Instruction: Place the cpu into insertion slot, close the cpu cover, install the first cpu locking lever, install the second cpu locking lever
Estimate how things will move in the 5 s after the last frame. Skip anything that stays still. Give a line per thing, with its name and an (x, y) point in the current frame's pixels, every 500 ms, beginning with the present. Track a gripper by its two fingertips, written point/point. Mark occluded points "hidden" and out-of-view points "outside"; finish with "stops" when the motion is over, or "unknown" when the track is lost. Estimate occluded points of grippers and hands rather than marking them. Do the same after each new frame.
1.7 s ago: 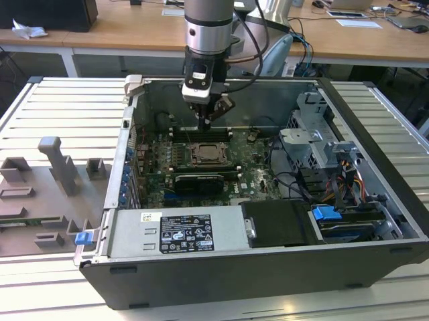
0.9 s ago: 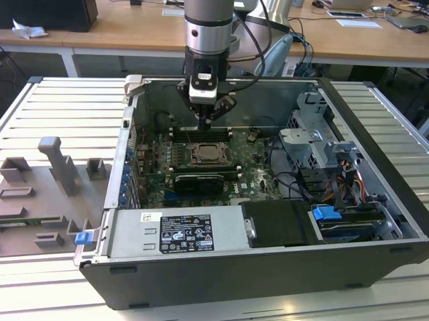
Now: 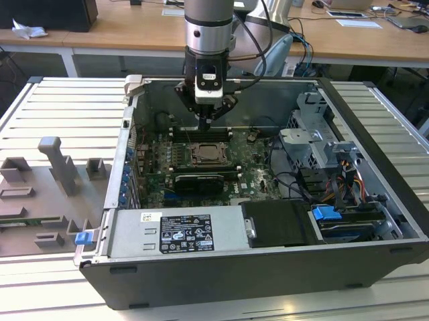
gripper: (204, 132)/(204, 132) (205, 132)/(204, 131) (205, 131)/(204, 131) (205, 131)/(204, 131) (205, 131)/(204, 131) (205, 131)/(204, 131) (205, 131)/(204, 131) (205, 131)/(204, 131) (201, 131)/(201, 131) (195, 131)/(195, 131) (188, 132)/(187, 132)

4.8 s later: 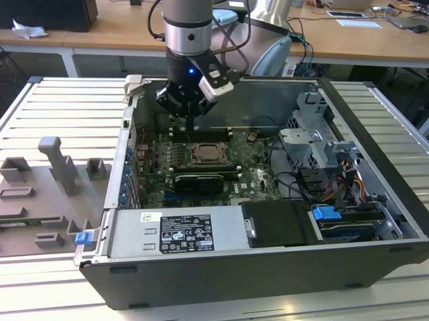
thin metal CPU locking lever: (186, 132) (186, 132) (186, 132) (186, 132) (186, 132) (186, 132) (186, 132) (186, 132) (190, 132) (195, 132) (202, 136)
gripper: (189, 131)/(189, 131) (184, 132)/(184, 132) (181, 132)/(180, 132) (178, 132)/(177, 132) (176, 132)/(176, 132) (176, 131)/(176, 131) (176, 129)/(176, 129) (176, 129)/(176, 129) (179, 128)/(179, 128) (191, 128)/(191, 128) (201, 128)/(200, 128)

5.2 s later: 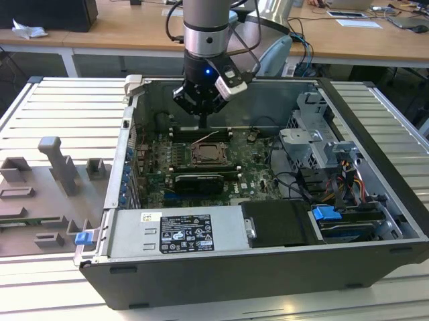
gripper: (202, 128)/(202, 128) (204, 127)/(203, 127) (205, 127)/(204, 127) (205, 128)/(204, 128) (205, 129)/(204, 129) (206, 131)/(206, 131) (207, 133)/(207, 133) stops

